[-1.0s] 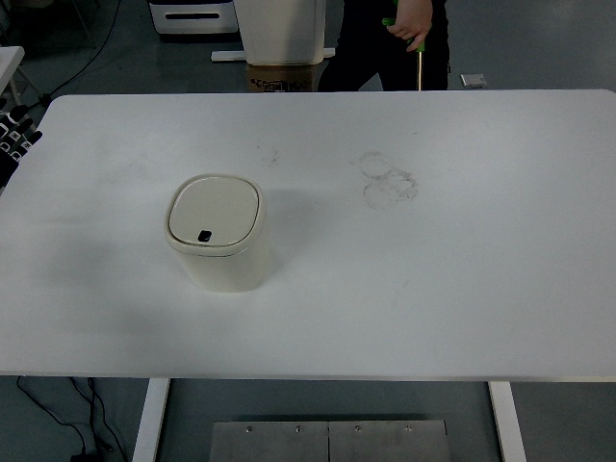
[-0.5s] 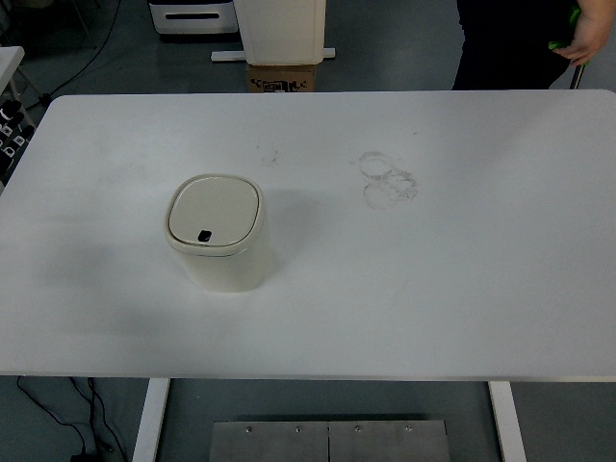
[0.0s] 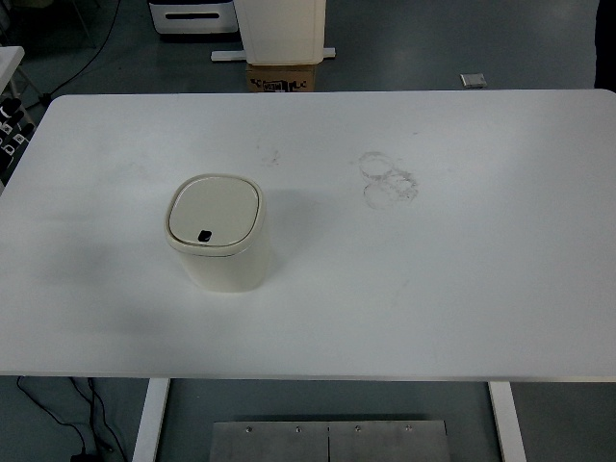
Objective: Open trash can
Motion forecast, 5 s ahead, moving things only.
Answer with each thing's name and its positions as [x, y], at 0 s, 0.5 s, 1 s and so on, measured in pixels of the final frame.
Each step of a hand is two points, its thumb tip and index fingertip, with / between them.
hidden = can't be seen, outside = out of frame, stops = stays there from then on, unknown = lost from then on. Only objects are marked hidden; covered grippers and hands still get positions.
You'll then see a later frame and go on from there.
black and white robot hand: [33, 125]/[19, 100] [31, 124]/[20, 97] [35, 120]/[23, 93] [50, 92]/[30, 52] [130, 83]/[119, 40] [154, 157]/[177, 96] [165, 219]/[214, 148] [166, 239]/[219, 170] [175, 251]/[234, 182] [180, 263]/[241, 195] [178, 272]/[240, 206]

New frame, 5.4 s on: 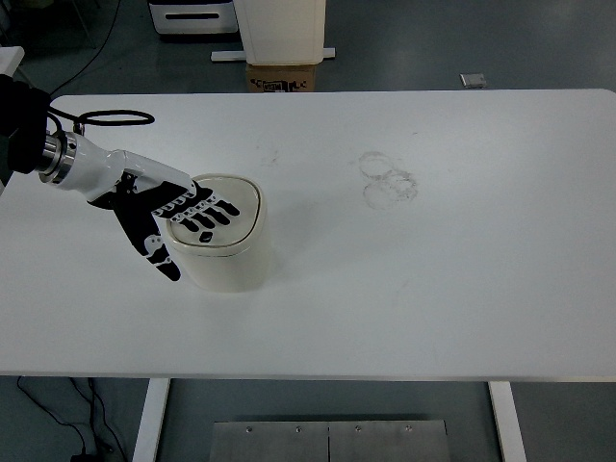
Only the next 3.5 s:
cream trash can with hinged lid: [218, 232] [218, 226] [218, 219] stops
black and white robot hand: [177, 278]/[239, 214] [170, 223]/[220, 158] [162, 167]/[201, 101] [143, 110]/[165, 46] [92, 64]/[81, 15] outside outside outside

